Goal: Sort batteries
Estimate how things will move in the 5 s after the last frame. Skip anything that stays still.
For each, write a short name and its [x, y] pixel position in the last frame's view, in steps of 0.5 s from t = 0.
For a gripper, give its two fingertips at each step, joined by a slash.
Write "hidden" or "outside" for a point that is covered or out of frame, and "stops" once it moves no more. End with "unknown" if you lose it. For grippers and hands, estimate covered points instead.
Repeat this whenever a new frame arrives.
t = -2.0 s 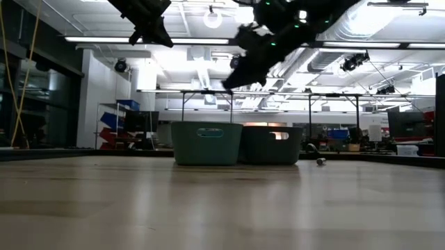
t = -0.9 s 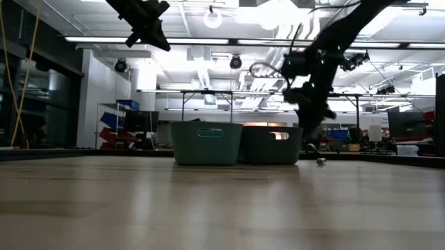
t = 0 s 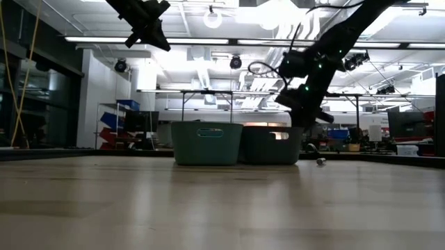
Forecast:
green plastic bin: [207, 143] [195, 143] [182, 142] stops
dark gray plastic bin: [269, 145] [259, 144] [250, 145] stops
small cylindrical battery: hidden [291, 161] [291, 161] [294, 159] [298, 156] [301, 154] hidden hidden hidden hidden hidden
robot's right gripper: [292, 140]/[292, 140] [283, 147]/[283, 147] [280, 145]/[280, 145] [281, 153]/[292, 156] [287, 165]/[301, 166] [301, 161]/[302, 161] [242, 108]/[242, 108] [204, 89]/[205, 93] [218, 80]/[226, 93] [324, 136]/[342, 139] [315, 160]/[332, 163]

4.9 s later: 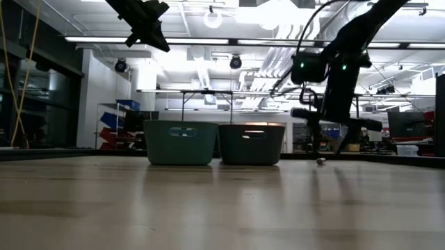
small cylindrical battery: [321, 161] [312, 139] [244, 91] hidden hidden hidden hidden hidden hidden hidden hidden
robot's right gripper: [315, 153]/[334, 157] [322, 155]/[324, 155] [238, 76]/[239, 78] [197, 92]/[202, 99] [295, 118]/[300, 122] outside outside outside outside outside outside

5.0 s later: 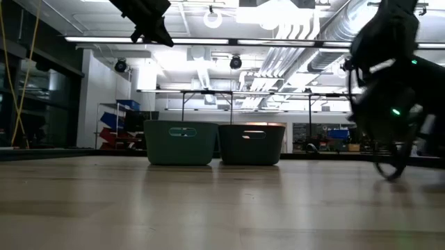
robot's left gripper: [173, 45]/[173, 45] [176, 53]/[176, 53] [178, 53]/[178, 53] stops

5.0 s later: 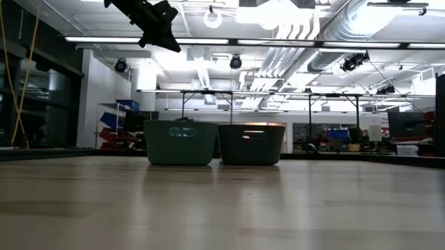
robot's left gripper: [180, 50]/[180, 50] [180, 50]/[180, 50] [180, 51]/[180, 51] [180, 51]/[180, 51] [181, 50]/[181, 50] [170, 45]/[170, 45] [164, 19]/[164, 19] [139, 46]/[139, 46] [127, 32]/[127, 32] [122, 25]/[122, 25] [124, 31]/[124, 31]
robot's right gripper: outside outside outside outside [428, 123]/[428, 124] [258, 104]/[258, 104] [251, 92]/[258, 104] [293, 50]/[294, 56] [307, 2]/[307, 2] [316, 3]/[316, 3] [297, 11]/[297, 11]

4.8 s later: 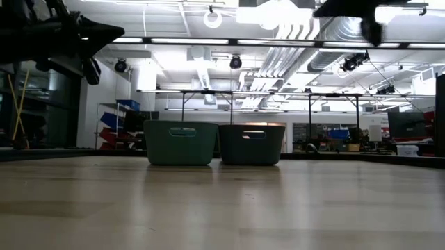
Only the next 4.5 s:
robot's left gripper: [124, 31]/[124, 31] [124, 32]/[124, 32] [115, 29]/[115, 29] [113, 28]/[113, 28] [113, 32]/[113, 32] [100, 28]/[100, 28] [99, 49]/[99, 49] stops
robot's right gripper: [317, 16]/[317, 16] [309, 89]/[309, 89] [357, 155]/[357, 155] [347, 55]/[346, 55] [347, 56]/[346, 56] [346, 59]/[346, 59] [347, 64]/[347, 64] stops

